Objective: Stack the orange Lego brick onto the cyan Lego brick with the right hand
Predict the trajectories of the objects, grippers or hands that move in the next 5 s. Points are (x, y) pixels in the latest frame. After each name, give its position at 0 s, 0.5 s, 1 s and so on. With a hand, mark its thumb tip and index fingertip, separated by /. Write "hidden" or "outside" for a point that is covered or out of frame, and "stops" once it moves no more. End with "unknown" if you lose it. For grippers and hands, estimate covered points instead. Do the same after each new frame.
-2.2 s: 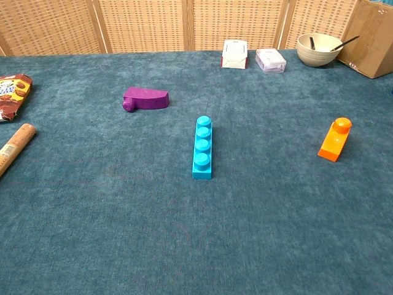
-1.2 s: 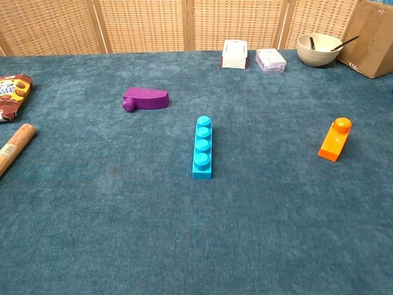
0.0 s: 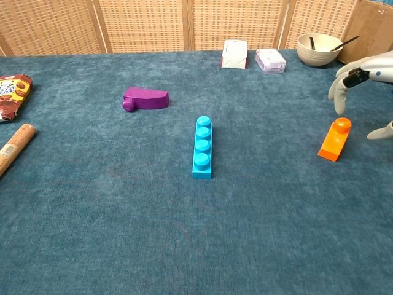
orange Lego brick: (335, 140) (335, 140) (335, 140) (335, 140) (334, 140) (332, 139) (324, 136) (294, 126) (256, 122) (223, 123) (210, 129)
five-fingered robot hand: (369, 136)/(340, 112) (364, 144)/(335, 122) (349, 144)/(321, 122) (348, 147)/(319, 127) (347, 148)/(321, 130) (341, 147)/(321, 132) (332, 145)/(315, 129) (302, 135)/(285, 119) (266, 131)/(247, 114) (233, 131)/(213, 115) (220, 138)/(201, 123)

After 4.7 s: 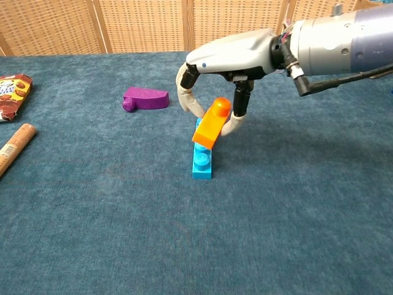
orange Lego brick: (212, 124) (209, 133) (210, 138) (209, 140) (208, 142) (206, 144) (205, 147) stops
five-fingered robot hand: (222, 133)/(203, 117) (219, 142)/(200, 128) (220, 147)/(202, 133) (219, 148)/(200, 135) (218, 151)/(198, 138) (216, 153)/(196, 141) (216, 155)/(195, 144) (216, 157)/(196, 147) (216, 160)/(195, 149) (220, 149)/(157, 121) (213, 132)/(161, 90)

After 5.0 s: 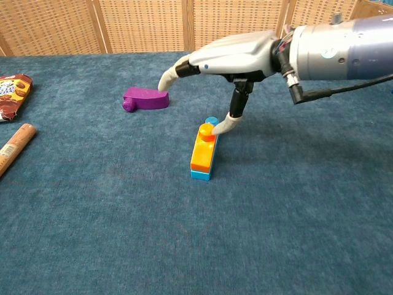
five-fingered robot hand: (213, 132)/(161, 90) (183, 137)/(150, 80) (170, 155)/(138, 92) (167, 174)/(133, 110) (164, 178)/(134, 117) (162, 181)/(134, 119) (157, 186)/(129, 123) (155, 190)/(127, 127) (157, 189)/(128, 126) (167, 166)/(137, 103) (214, 110)/(187, 45)

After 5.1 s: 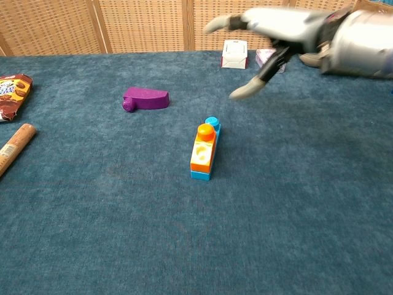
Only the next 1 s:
five-fingered robot hand: (231, 96)/(205, 31) (330, 64)/(335, 0) outside

